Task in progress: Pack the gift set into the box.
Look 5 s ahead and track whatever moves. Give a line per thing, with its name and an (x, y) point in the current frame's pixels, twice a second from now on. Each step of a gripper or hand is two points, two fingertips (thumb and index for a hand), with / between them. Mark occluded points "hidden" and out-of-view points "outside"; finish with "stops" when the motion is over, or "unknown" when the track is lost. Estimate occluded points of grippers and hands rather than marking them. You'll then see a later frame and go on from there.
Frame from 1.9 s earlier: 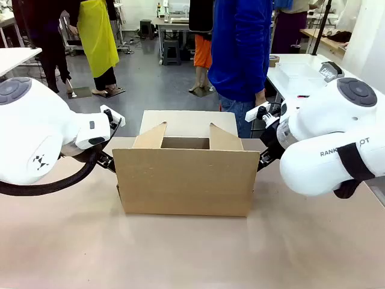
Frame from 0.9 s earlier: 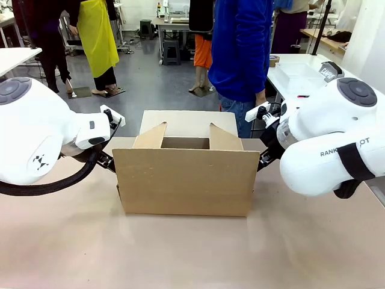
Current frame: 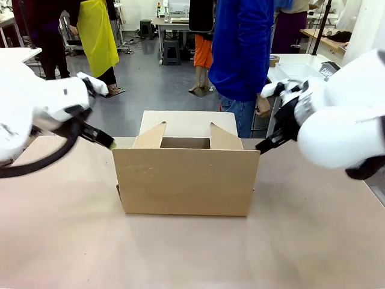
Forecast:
gray zippered pouch: (331, 73) (331, 73) (331, 73) (331, 73) (332, 71) (311, 57) (291, 69) (287, 73) hidden hidden hidden
hand on the left: (269, 111)/(265, 115) (270, 111)/(265, 115) (271, 113)/(266, 116) (268, 113)/(263, 116) (261, 115)/(256, 118) (265, 114)/(260, 117) (266, 113)/(262, 117) (263, 114)/(258, 117) (255, 116)/(250, 119) (262, 114)/(257, 118) (267, 113)/(261, 117)
hand on the right: outside outside outside (328, 57)/(337, 54) (332, 64)/(340, 61) (309, 53)/(317, 49) (289, 64)/(297, 62) outside outside outside outside
robot's left gripper: (112, 147)/(89, 136) (54, 116)/(44, 117) outside outside/(1, 141) outside (38, 108)/(40, 124) (90, 105)/(81, 114) (101, 110)/(91, 117) (145, 118)/(124, 122) (163, 139)/(138, 137) (168, 145)/(141, 140)
robot's right gripper: (279, 140)/(257, 151) (329, 134)/(316, 124) outside outside outside (345, 126)/(335, 104) (294, 119)/(274, 110) (283, 110)/(264, 105) (239, 111)/(224, 115) (231, 121)/(219, 127) (233, 117)/(220, 123)

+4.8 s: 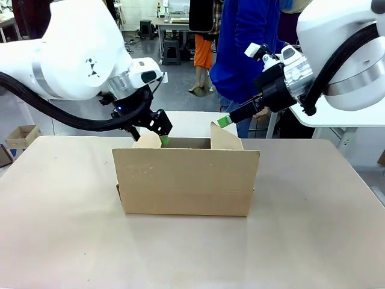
hand on the left: (269, 113)/(263, 116) (264, 113)/(258, 117) (258, 115)/(252, 119) (251, 119)/(245, 122) (263, 117)/(258, 122) (264, 115)/(258, 118) (259, 116)/(254, 120) (256, 117)/(251, 121) (258, 117)/(252, 121) (259, 117)/(254, 121) outside
robot's left gripper: (166, 142)/(140, 138) (173, 145)/(146, 138) (174, 147)/(147, 136) (173, 150)/(146, 138) (164, 157)/(136, 145) (148, 150)/(119, 136) (131, 136)/(100, 122) (121, 136)/(91, 126) (107, 135)/(78, 135) (103, 145)/(84, 155) (103, 140)/(82, 148)
robot's right gripper: (233, 117)/(220, 123) (232, 118)/(220, 124) (232, 118)/(220, 124) (232, 118)/(220, 124) (232, 118)/(220, 124) (232, 118)/(220, 124) (233, 118)/(220, 124) (233, 118)/(220, 124) (233, 118)/(220, 124) (233, 118)/(220, 124) (229, 124)/(212, 131)

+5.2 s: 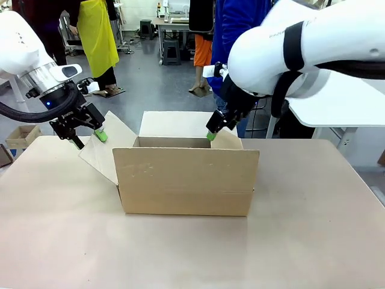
white plastic basket: hidden (299, 76) (295, 76) hidden hidden hidden hidden (260, 79) (242, 75) (218, 73) (183, 114)
gray zippered pouch: hidden (287, 73) hidden hidden hidden hidden hidden (264, 75) (247, 70) (226, 67) (193, 106)
white digital clock: hidden hidden hidden hidden hidden hidden hidden hidden hidden (233, 77) (202, 122)
hand on the left: outside outside outside outside outside outside outside (228, 78)/(224, 87) (212, 67)/(205, 75) (190, 58)/(180, 64) (146, 97)/(137, 104)
hand on the right: outside (299, 84)/(307, 86) (292, 83)/(301, 85) outside outside outside outside outside outside outside (230, 103)/(234, 112)
robot's right gripper: (229, 128)/(209, 137) (235, 125)/(212, 135) (233, 131)/(203, 140) (222, 143)/(194, 152) (233, 145)/(206, 157) (248, 139)/(222, 151) (269, 128)/(241, 140) (288, 127)/(260, 138) (282, 141)/(256, 145) stops

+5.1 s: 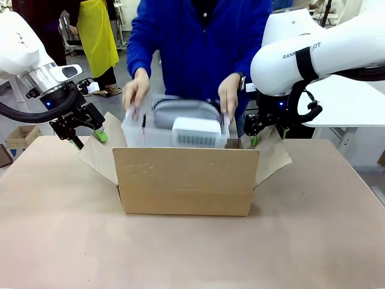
brown cardboard box: (187, 169) (187, 169) (187, 169) (187, 169) (187, 169) (187, 169) (187, 169) (187, 167) (187, 169) (189, 178) (193, 184)
white plastic basket: (177, 124) (185, 158) (185, 158) (185, 158) (185, 158) (185, 158) (185, 158) (185, 158) (185, 158) hidden hidden
gray zippered pouch: (186, 116) (192, 158) (192, 158) (192, 158) (192, 158) (192, 158) (192, 158) (192, 158) (192, 158) hidden hidden
hand on the left: (138, 107)/(129, 114) (157, 149)/(138, 154) (161, 129)/(138, 142) outside outside outside (131, 126)/(131, 138) (144, 147)/(139, 151) (121, 161)/(125, 169) (108, 175)/(118, 187) (140, 158)/(127, 174)
hand on the right: (224, 113)/(230, 121) (223, 150)/(231, 155) (226, 127)/(236, 143) (237, 130)/(240, 137) (236, 129)/(238, 136) (229, 128)/(233, 137) (223, 128)/(228, 137) (223, 141)/(227, 148) (228, 141)/(240, 147) (225, 148)/(246, 152) (226, 161)/(243, 164)
robot's left gripper: (103, 141)/(82, 148) (103, 141)/(82, 148) (103, 140)/(81, 147) (34, 84)/(30, 112) (13, 87)/(24, 119) (4, 75)/(15, 109) (6, 78)/(16, 112) stops
robot's right gripper: (281, 138)/(255, 143) (281, 138)/(255, 143) (280, 137)/(254, 142) (302, 113)/(284, 103) (313, 139)/(302, 119) (314, 123)/(305, 102) stops

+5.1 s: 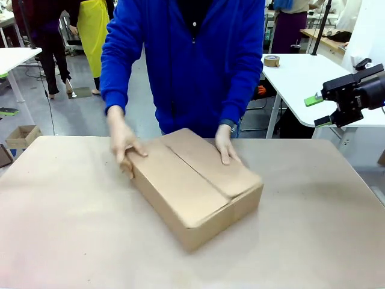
hand on the left: (146, 155)/(129, 171) (153, 150)/(136, 166) (159, 146)/(142, 161) (165, 141)/(148, 156) (168, 139)/(150, 154) stops
hand on the right: (226, 163)/(242, 166) (224, 156)/(239, 162) (222, 148)/(236, 158) (220, 141)/(233, 153) (219, 138)/(232, 152) stops
robot's left gripper: (6, 78)/(16, 112) (6, 78)/(16, 112) (8, 78)/(18, 112) (102, 105)/(109, 116) (117, 117)/(122, 121) (145, 126)/(144, 119) (145, 126)/(144, 119) (150, 130)/(147, 120) (166, 159)/(168, 141) (171, 168)/(172, 145) (172, 168)/(173, 146)
robot's right gripper: (314, 124)/(305, 104) (314, 124)/(305, 104) (312, 123)/(303, 104) (223, 114)/(217, 114) (213, 116)/(212, 123) (204, 118)/(206, 137) (206, 153)/(210, 172) stops

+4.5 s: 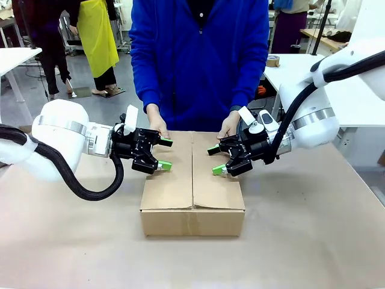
brown tape roll: (271, 61) (271, 61) (271, 61) (271, 61) (271, 61) (271, 61) (274, 56) (277, 49) (215, 75) (201, 85) (200, 96)
hand on the left: (168, 139)/(150, 154) (168, 139)/(150, 154) (168, 139)/(150, 154) (173, 138)/(157, 152) (200, 132)/(188, 142) (226, 127)/(220, 132) (252, 93)/(248, 98) (277, 51)/(276, 58) (217, 72)/(214, 79) (183, 68)/(178, 66) (193, 138)/(186, 142)
hand on the right: (219, 138)/(231, 151) (219, 138)/(231, 151) (219, 138)/(231, 151) (222, 134)/(233, 146) (240, 115)/(242, 124) (258, 96)/(252, 102) (268, 69)/(266, 77) (277, 40)/(281, 52) (224, 72)/(225, 88) (200, 69)/(205, 81) (201, 82)/(207, 97)

